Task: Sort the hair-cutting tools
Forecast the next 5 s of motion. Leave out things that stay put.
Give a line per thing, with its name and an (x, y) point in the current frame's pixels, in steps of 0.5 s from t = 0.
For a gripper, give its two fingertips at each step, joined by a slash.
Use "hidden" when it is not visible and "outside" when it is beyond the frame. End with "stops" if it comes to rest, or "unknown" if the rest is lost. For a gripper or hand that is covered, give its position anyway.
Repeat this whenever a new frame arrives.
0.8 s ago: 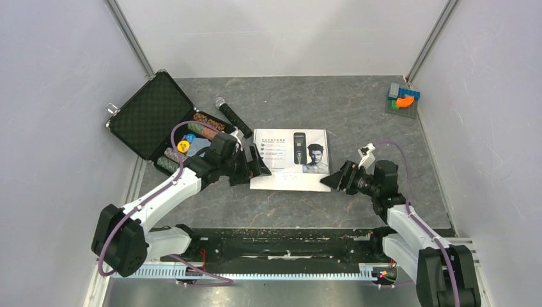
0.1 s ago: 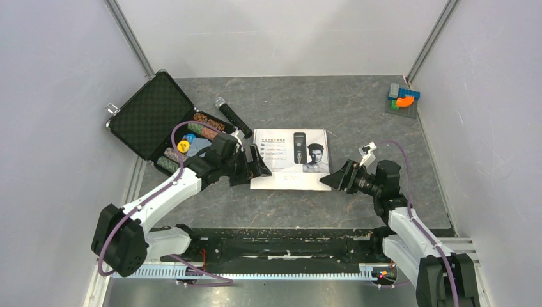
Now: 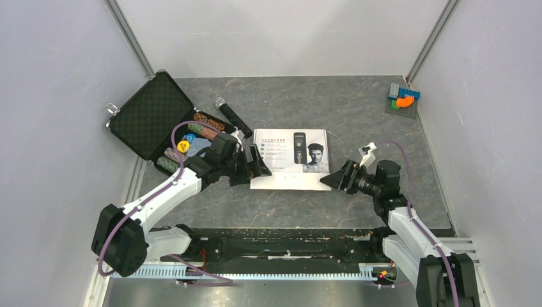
robot's left gripper: (251, 181)/(270, 174) (251, 181)/(270, 174) (251, 182)/(270, 175) (249, 185)/(268, 178) (249, 187)/(267, 181) (250, 184)/(261, 180) (249, 187)/(260, 184) (242, 189)/(256, 186) (244, 186)/(255, 184) (244, 183)/(255, 181) (248, 177)/(257, 177)

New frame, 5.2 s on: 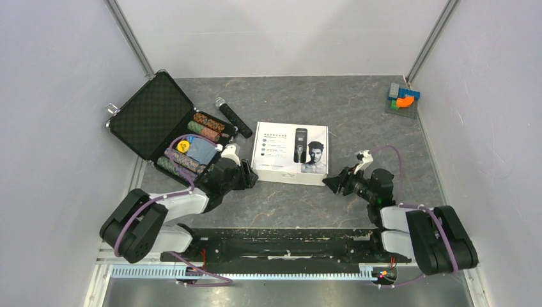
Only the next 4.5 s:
white hair clipper box: (290, 153) (290, 153) (290, 153) (295, 151) (295, 153) (294, 153) (296, 146) (298, 139) stops
robot's left gripper: (245, 176)/(257, 175) (245, 178)/(256, 177) (249, 182)/(259, 181) (257, 173)/(265, 172) (261, 177)/(272, 177) (298, 188)/(308, 194) (307, 176)/(320, 183) (309, 170)/(326, 177) (280, 128)/(303, 130) (185, 123)/(212, 118)
robot's right gripper: (323, 179)/(330, 176) (321, 137)/(330, 134) (296, 118)/(304, 115) (292, 125)/(299, 122) (302, 124)/(309, 122) (315, 125)/(323, 125) (316, 123)/(324, 122) (322, 115)/(331, 115) (347, 108)/(361, 108) (385, 118)/(413, 125)

